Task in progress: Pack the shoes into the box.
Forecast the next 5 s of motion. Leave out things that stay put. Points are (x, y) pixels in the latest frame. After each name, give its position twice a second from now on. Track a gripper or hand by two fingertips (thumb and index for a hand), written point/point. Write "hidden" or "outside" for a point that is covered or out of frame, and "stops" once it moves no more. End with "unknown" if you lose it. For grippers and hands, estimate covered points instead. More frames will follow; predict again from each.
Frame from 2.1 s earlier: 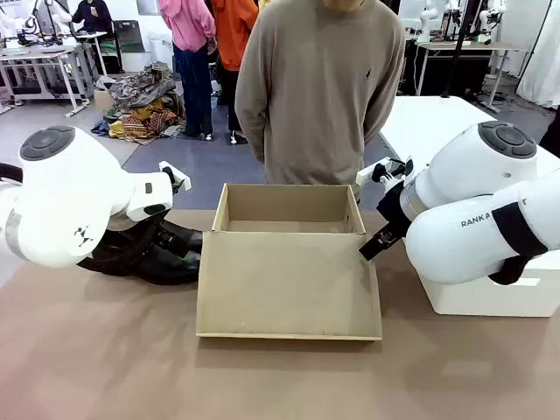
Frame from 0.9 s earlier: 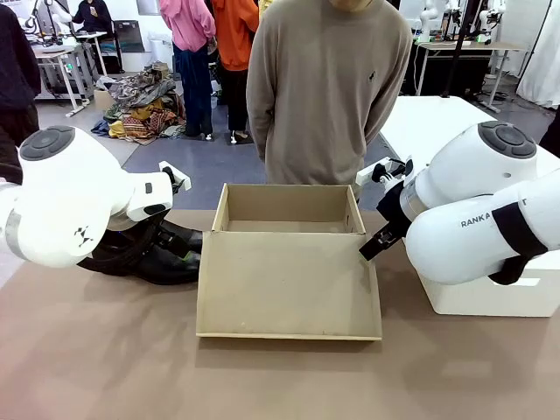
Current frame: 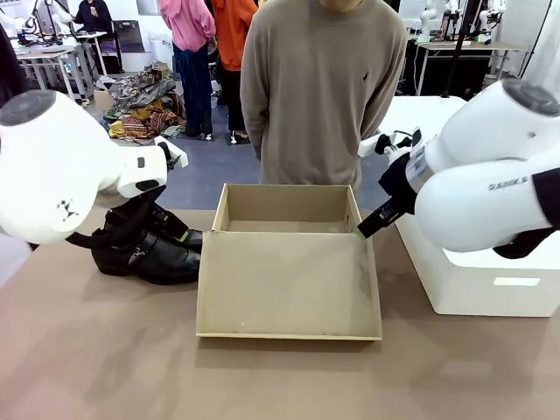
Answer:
white tissue paper sheet: (481, 223) (481, 223) (481, 223) (481, 223) (481, 223) (481, 223) (482, 222) (473, 189) (448, 109) (342, 119) (286, 187)
hand on the left: outside outside outside outside outside outside outside outside (322, 115)/(335, 153) (266, 136)/(272, 149) (237, 176)/(234, 193)
hand on the right: outside outside outside outside outside (421, 200)/(437, 204) (477, 207)/(507, 206) (490, 207)/(514, 205) outside (288, 86)/(283, 94) (308, 145)/(311, 159)
robot's left gripper: (182, 235)/(153, 216) (178, 212)/(149, 190) (183, 199)/(164, 170) (177, 177)/(162, 151) (164, 172)/(146, 151) (165, 173)/(147, 151) (165, 173)/(147, 151) (156, 173)/(142, 149) (127, 171)/(127, 142) (110, 177)/(120, 151) (112, 178)/(121, 153)
robot's right gripper: (391, 215)/(362, 235) (404, 195)/(376, 216) (414, 174)/(392, 197) (418, 163)/(407, 188) (418, 163)/(410, 187) stops

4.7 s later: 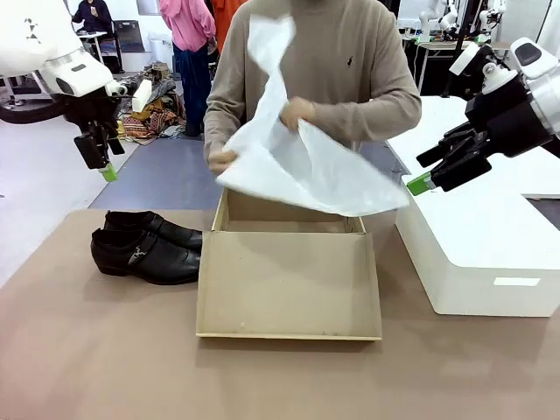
white tissue paper sheet: (297, 153) (278, 210) (285, 231) (285, 236) (286, 242) (289, 246) (293, 252) (295, 257) stops
hand on the left: (235, 153)/(236, 158) (238, 192)/(233, 215) (296, 116)/(308, 123) (282, 148)/(289, 156) (267, 169)/(267, 183) (304, 214)/(296, 235) (345, 268)/(331, 301) (332, 276)/(319, 309) (265, 251)/(264, 274) (265, 208)/(259, 234) (273, 189)/(270, 208)
hand on the right: (283, 116)/(291, 130) (325, 165)/(324, 178) (327, 175)/(326, 188) (315, 173)/(317, 183) (320, 175)/(325, 184) (319, 182)/(325, 199) (302, 186)/(310, 216) (295, 204)/(303, 226) (304, 225)/(311, 240) (302, 213)/(309, 226) (303, 202)/(310, 211)
robot's left gripper: (111, 178)/(121, 153) (113, 178)/(122, 153) (113, 178)/(122, 153) (113, 192)/(124, 168) (113, 202)/(125, 181) (115, 204)/(127, 184) (118, 203)/(129, 182) (126, 206)/(135, 186) (130, 210)/(138, 192) (130, 214)/(140, 196) (135, 215)/(145, 197)

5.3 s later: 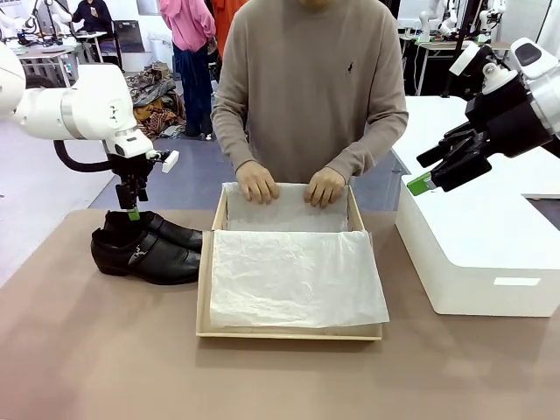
black leather shoe: (157, 233) (157, 233) (157, 233) (157, 233) (157, 234) (157, 233) (152, 220) (159, 196) (166, 172) (181, 163) (197, 164)
hand on the left: (273, 187)/(277, 197) (258, 168)/(265, 160) (249, 168)/(245, 175) outside outside outside outside outside outside outside outside
hand on the right: (307, 198)/(313, 206) (323, 183)/(328, 193) (351, 182)/(358, 192) outside outside outside outside outside outside outside outside
robot's left gripper: (135, 218)/(145, 200) (134, 224)/(144, 208) (133, 229)/(144, 213) (135, 231)/(142, 220) (138, 227)/(140, 224) (137, 225)/(138, 224) (133, 209)/(133, 209) (118, 177)/(118, 176) (129, 156)/(129, 156) (165, 150)/(165, 149) (173, 154)/(173, 153)

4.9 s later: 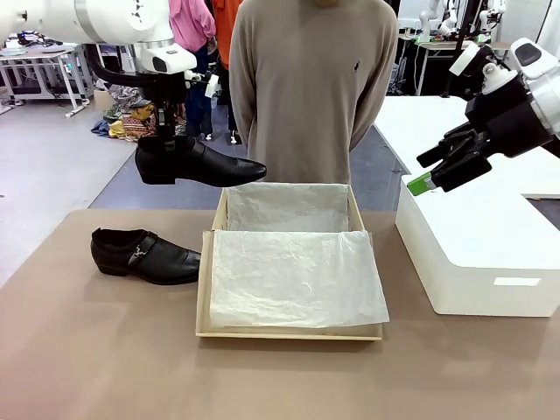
black leather shoe: (197, 164) (197, 165) (236, 173) (258, 182) (270, 191) (280, 199) (279, 202) (283, 211) (283, 217) (280, 223) (277, 229)
robot's left gripper: (173, 153)/(173, 152) (173, 154)/(173, 153) (209, 160)/(209, 159) (246, 173)/(246, 173) (257, 182)/(258, 181) (257, 186)/(257, 185) (256, 189)/(256, 188) (260, 199)/(260, 198) (260, 209)/(260, 208) (258, 212)/(258, 208) (256, 204)/(256, 192)

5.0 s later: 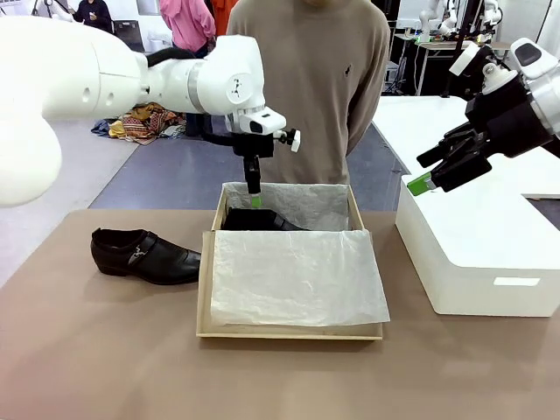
black leather shoe: (277, 229) (277, 229) (277, 229) (277, 229) (277, 229) (277, 229) (280, 222) (285, 212) (291, 213) stops
white tissue paper sheet: (296, 258) (296, 258) (296, 258) (296, 258) (296, 258) (296, 258) (296, 258) (296, 258) (296, 258) (294, 252) (292, 247)
hand on the left: outside outside outside outside (281, 157)/(289, 155) (267, 191)/(269, 197) (260, 200)/(262, 211) (265, 183)/(267, 191) (267, 179)/(254, 192) (254, 165)/(244, 176) (242, 150)/(235, 160)
hand on the right: outside outside (357, 210)/(361, 221) (356, 209)/(359, 220) (339, 190)/(348, 202) (321, 163)/(332, 175) (313, 159)/(322, 169) (309, 178)/(318, 184) (304, 213)/(312, 220) (299, 203)/(306, 220) (295, 193)/(299, 221)
robot's left gripper: (256, 204)/(256, 192) (251, 181)/(250, 165) (252, 186)/(252, 170) (252, 186)/(252, 170) (235, 172)/(239, 155) (184, 163)/(196, 144) (147, 179)/(158, 158) (144, 186)/(155, 166) (145, 186)/(156, 165) (139, 186)/(149, 165) (117, 200)/(127, 179)

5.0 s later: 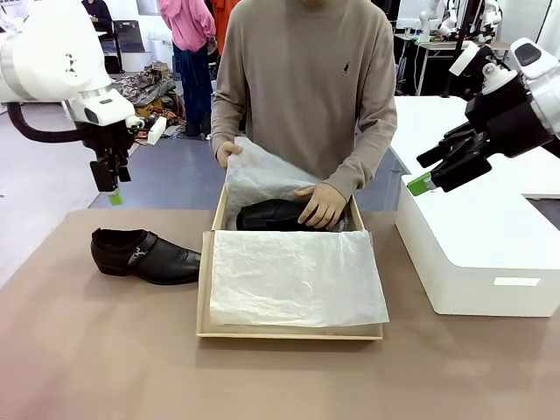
white tissue paper sheet: (292, 247) (293, 253) (294, 260) stops
hand on the left: (242, 150)/(235, 160) (257, 175)/(247, 188) (272, 200)/(259, 215) (280, 211)/(265, 227) (277, 199)/(262, 213) (284, 170)/(275, 183) (295, 159)/(290, 173) outside outside outside outside
hand on the right: (295, 193)/(299, 221) (295, 197)/(300, 222) (296, 201)/(301, 223) (298, 202)/(304, 224) (303, 200)/(311, 228) (314, 165)/(321, 183) (342, 181)/(348, 192) (357, 207)/(360, 215) outside outside outside
robot's left gripper: (117, 200)/(127, 179) (112, 218)/(123, 197) (113, 219)/(124, 199) (114, 222)/(126, 201) (116, 226)/(129, 206) (116, 231)/(130, 211) (121, 237)/(134, 217) (120, 247)/(133, 228) (121, 253)/(134, 236) (124, 252)/(131, 243) (128, 248)/(128, 248)

